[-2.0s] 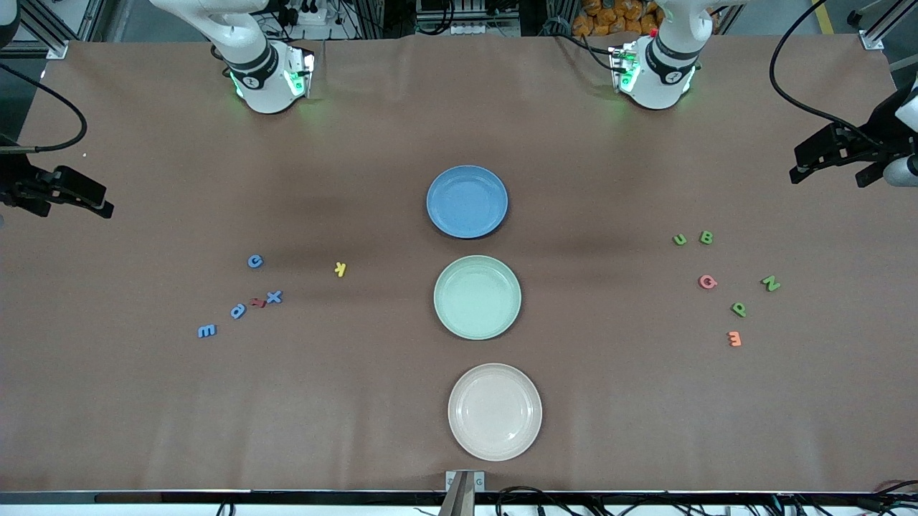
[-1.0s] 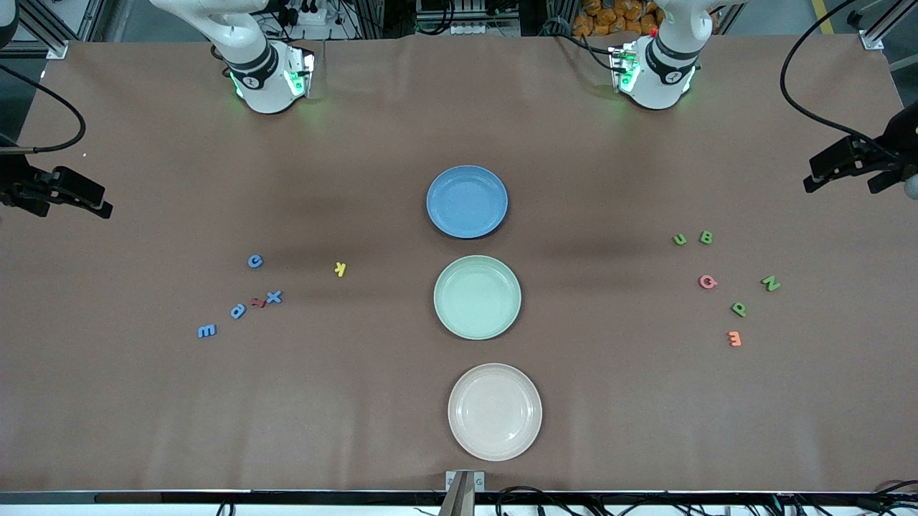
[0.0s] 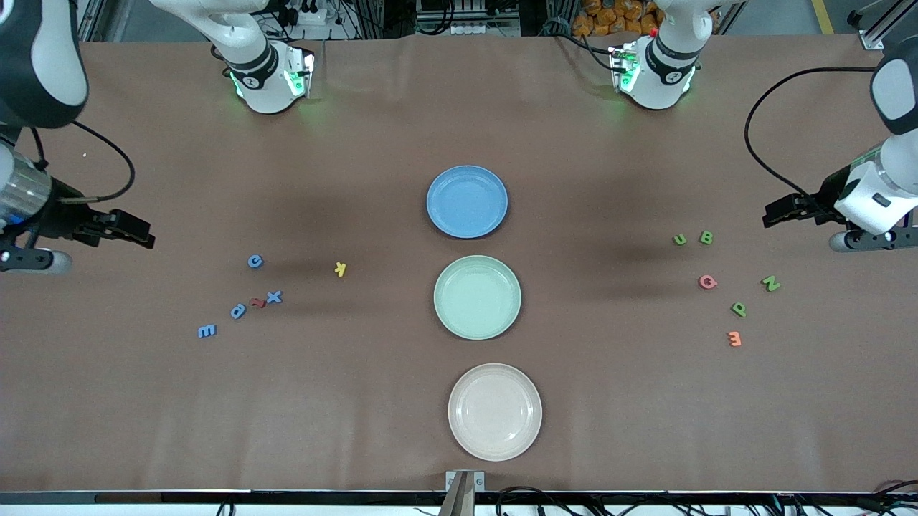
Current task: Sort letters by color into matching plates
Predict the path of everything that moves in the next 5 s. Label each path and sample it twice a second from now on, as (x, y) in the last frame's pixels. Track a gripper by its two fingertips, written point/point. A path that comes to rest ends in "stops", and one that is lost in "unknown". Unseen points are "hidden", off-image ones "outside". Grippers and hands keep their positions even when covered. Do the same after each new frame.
robot's left gripper: (766, 224)/(814, 220) (743, 234)/(786, 230) (729, 231)/(771, 233) (734, 228)/(775, 236) (723, 229)/(759, 237) (711, 232)/(744, 242) (706, 239)/(732, 249) (705, 239)/(730, 249) (705, 239)/(727, 247) (702, 237)/(723, 246) (699, 236)/(719, 244)
robot's right gripper: (101, 242)/(151, 243) (159, 259)/(200, 261) (203, 260)/(240, 262) (224, 268)/(258, 270) (231, 262)/(265, 265) (236, 259)/(266, 262) (240, 261)/(265, 263) (245, 263)/(264, 264) stops

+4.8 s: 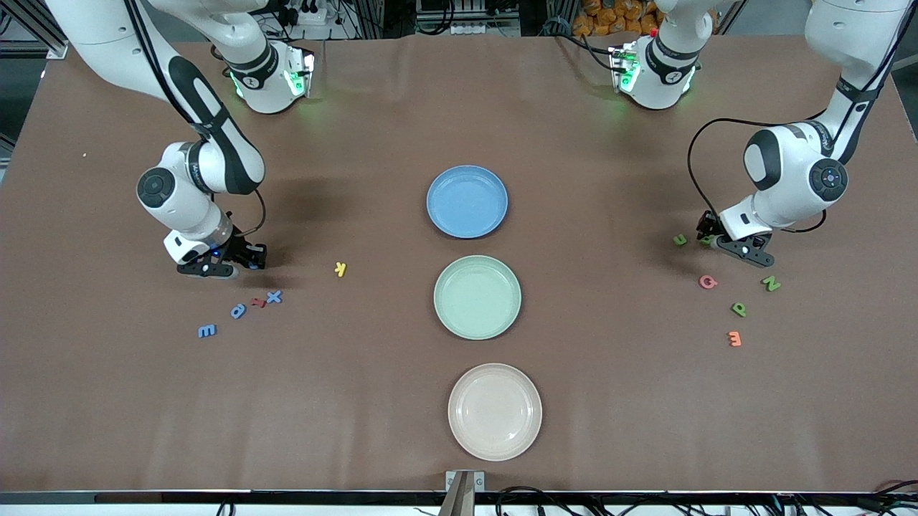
blue letter c: (255, 261) (262, 258) (311, 244) (360, 227) (420, 204) hidden hidden hidden (460, 209) stops
green letter B: (706, 238) (706, 239) (711, 251) (704, 269) (673, 282) (618, 275) (561, 266) (528, 269) (496, 273) (488, 275) (488, 275)
robot's left gripper: (700, 236)/(721, 245) (702, 239)/(712, 243) (702, 244)/(712, 248) (703, 273)/(714, 278) (668, 285)/(679, 291) (612, 282)/(624, 286) (556, 269)/(567, 272) (520, 276)/(532, 278) (489, 277)/(500, 279) (489, 281)/(500, 283) (486, 283)/(512, 287)
robot's right gripper: (249, 264)/(262, 265) (254, 263)/(268, 264) (303, 258)/(317, 257) (345, 245)/(359, 241) (407, 227)/(421, 221) (451, 206)/(463, 199) (443, 208)/(469, 194) (398, 222)/(433, 209) (318, 254)/(358, 243) (216, 290)/(259, 282) (159, 303)/(201, 299)

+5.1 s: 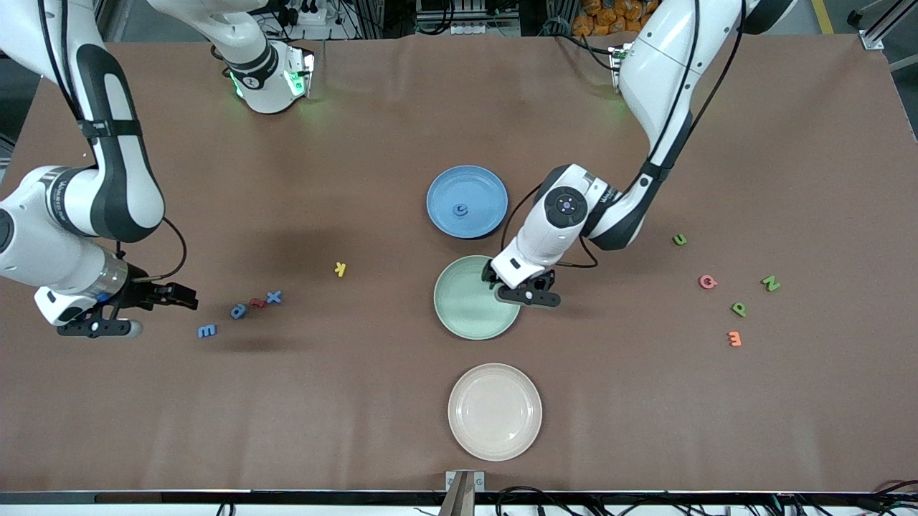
robot's left gripper: (491, 286)/(523, 290) (555, 299)/(595, 307) (607, 294)/(646, 299) (638, 286)/(677, 284) (648, 278)/(684, 268) (651, 265)/(684, 251) (664, 256)/(697, 241) (664, 252)/(691, 237) (666, 250)/(690, 237) stops
robot's right gripper: (155, 305)/(196, 304) (155, 306)/(185, 326) (169, 312)/(183, 345) (176, 312)/(182, 349) (186, 312)/(188, 350) (185, 313)/(185, 350) (190, 313)/(189, 349) (197, 316)/(197, 352) (199, 321)/(198, 354) (202, 327)/(202, 351) (206, 327)/(206, 350)

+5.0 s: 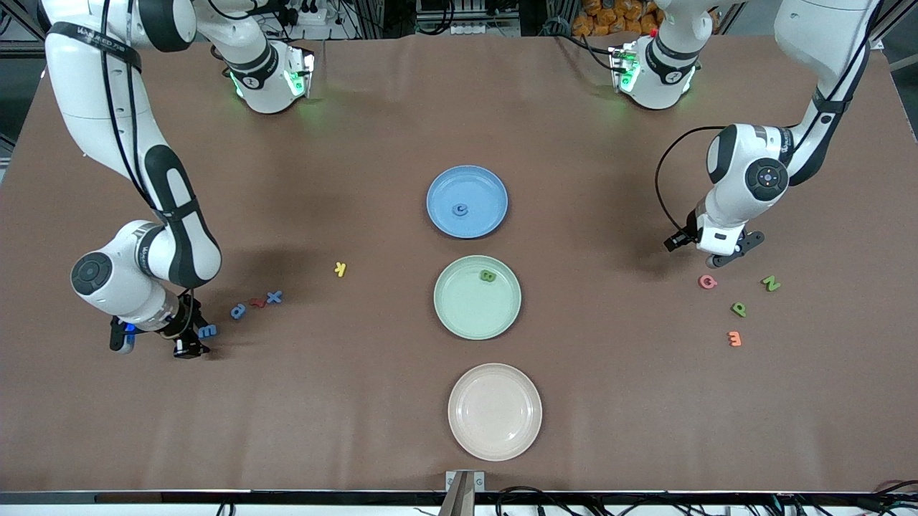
robot's left gripper: (671, 247)/(691, 234) (670, 246)/(689, 234) (670, 246)/(687, 236) (674, 246)/(681, 241) (677, 260)/(685, 255) (640, 267)/(650, 264) (563, 263)/(573, 262) (518, 275)/(528, 274) (499, 286)/(509, 286) (492, 291)/(522, 291) (539, 305)/(579, 306)

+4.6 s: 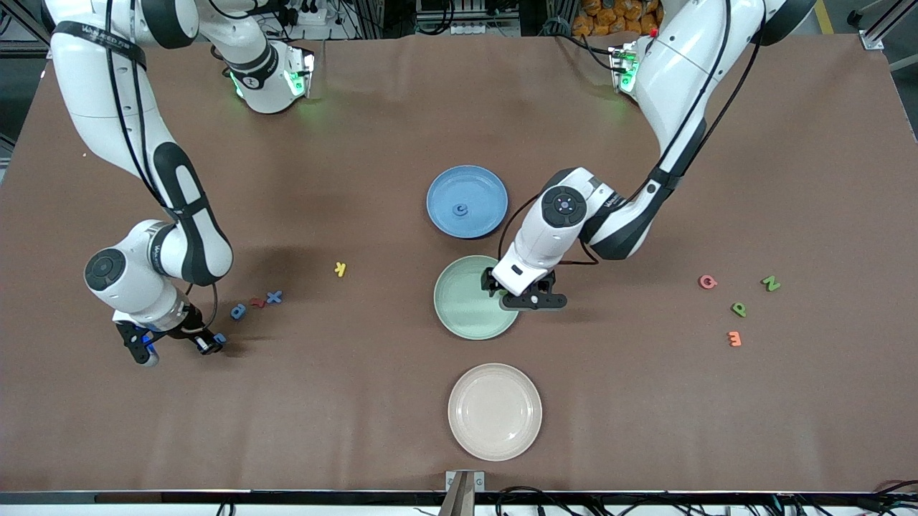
blue letter m: (217, 341) (221, 342) (225, 342) (227, 343) (227, 343) (227, 343) (226, 343) (224, 344) (230, 344) (281, 331) (347, 301)
robot's left gripper: (492, 294)/(526, 293) (553, 307)/(595, 308) (642, 307)/(684, 311) (689, 308)/(729, 303) (693, 303)/(729, 291) (705, 305)/(733, 291) (720, 304)/(746, 290) (727, 305)/(753, 292) (730, 308)/(756, 295) stops
robot's right gripper: (212, 339)/(218, 348) (215, 340)/(223, 348) (218, 344)/(227, 351) (220, 344)/(228, 350) (220, 345)/(228, 350) (219, 345)/(227, 350) (219, 345)/(227, 350) (218, 348)/(227, 352) (217, 351)/(227, 354) (267, 347)/(278, 348) (329, 323)/(341, 322)

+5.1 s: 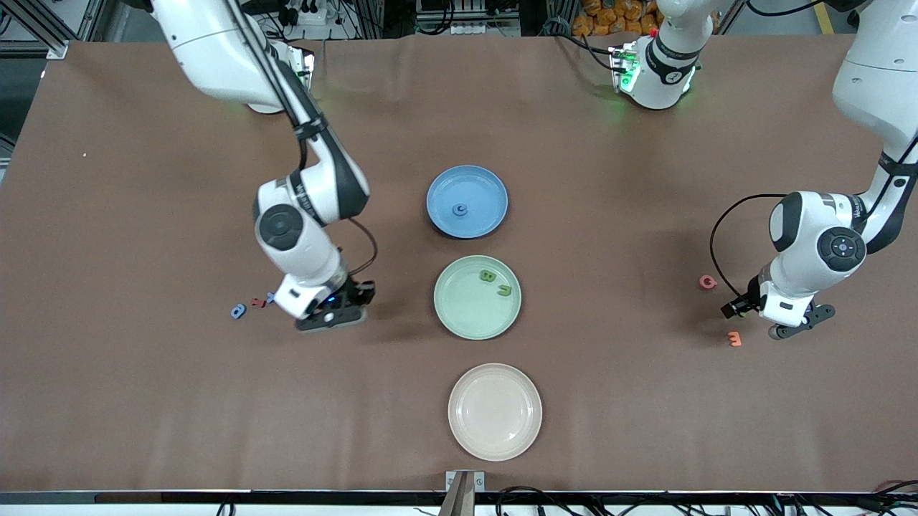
blue letter m: (364, 291) hidden hidden hidden hidden hidden (449, 221) stops
green letter P: (739, 310) (739, 310) (739, 310) (739, 310) (735, 311) (705, 308) (674, 304) hidden hidden hidden hidden
robot's left gripper: (729, 314)/(753, 302) (732, 313)/(751, 304) (734, 312)/(749, 305) (737, 312)/(748, 307) (737, 312)/(747, 308) (706, 309)/(718, 306) (655, 301)/(668, 300) (577, 278)/(590, 279) (522, 263)/(534, 266) (492, 270)/(504, 273) (484, 275)/(496, 277)
robot's right gripper: (351, 310)/(362, 308) (408, 266)/(418, 262) (438, 233)/(447, 228) (447, 219)/(458, 211) (435, 223)/(467, 206) (391, 250)/(428, 237) (312, 288)/(354, 283) (232, 305)/(273, 312) (208, 300)/(240, 323) (199, 301)/(223, 328) (211, 299)/(235, 323)

